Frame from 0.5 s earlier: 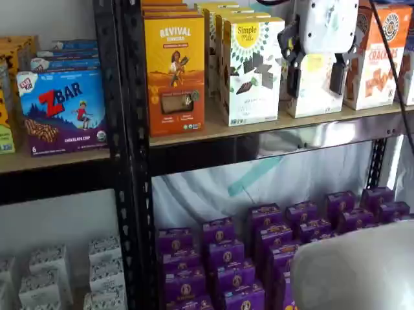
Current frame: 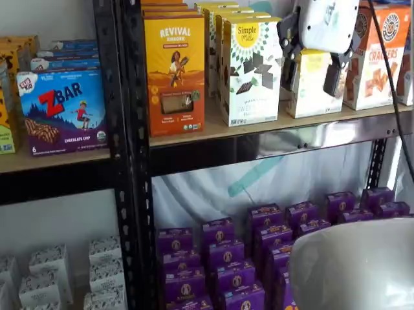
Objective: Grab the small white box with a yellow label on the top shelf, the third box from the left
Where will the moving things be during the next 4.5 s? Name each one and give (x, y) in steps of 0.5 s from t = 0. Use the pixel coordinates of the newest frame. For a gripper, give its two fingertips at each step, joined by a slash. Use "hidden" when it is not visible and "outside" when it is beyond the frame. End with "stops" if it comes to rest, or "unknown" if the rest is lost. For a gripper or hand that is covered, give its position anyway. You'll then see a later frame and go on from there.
robot gripper: (287, 90)/(331, 95) (290, 89)/(332, 91) (293, 89)/(333, 87) (296, 88)/(334, 83) (301, 85)/(338, 79) (306, 82)/(343, 76) (306, 84)/(343, 78) (308, 84)/(344, 77) (308, 83)/(344, 76) (308, 80)/(344, 72)

